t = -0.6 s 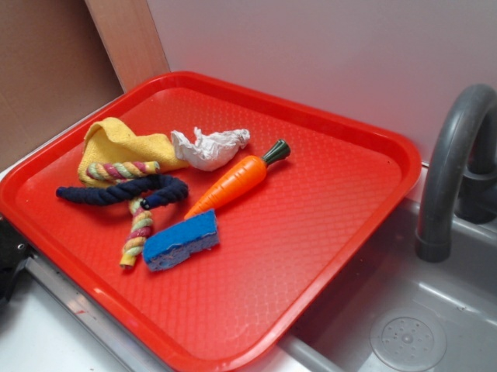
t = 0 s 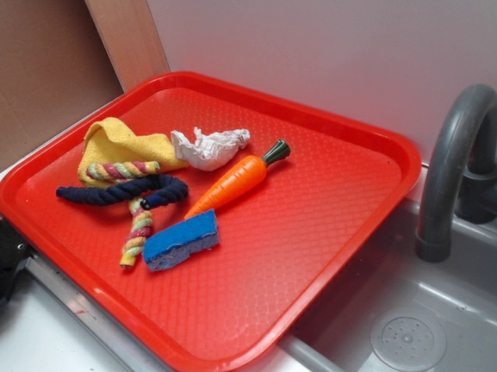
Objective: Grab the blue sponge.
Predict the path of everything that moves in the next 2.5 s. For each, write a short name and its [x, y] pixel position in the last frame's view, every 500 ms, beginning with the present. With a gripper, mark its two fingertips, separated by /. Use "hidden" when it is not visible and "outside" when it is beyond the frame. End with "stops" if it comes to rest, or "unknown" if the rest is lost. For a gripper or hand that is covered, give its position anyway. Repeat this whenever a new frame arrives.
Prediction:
blue sponge: [182, 240] [182, 240] [182, 240] [183, 242] [189, 248] [186, 243]
orange toy carrot: [238, 179] [238, 179] [238, 179] [248, 175] [301, 156] [330, 138]
robot's right gripper: outside [73, 75]/[81, 88] [155, 154]/[158, 186] [180, 218]/[182, 257] [196, 251]/[197, 289] [180, 254]/[182, 287]

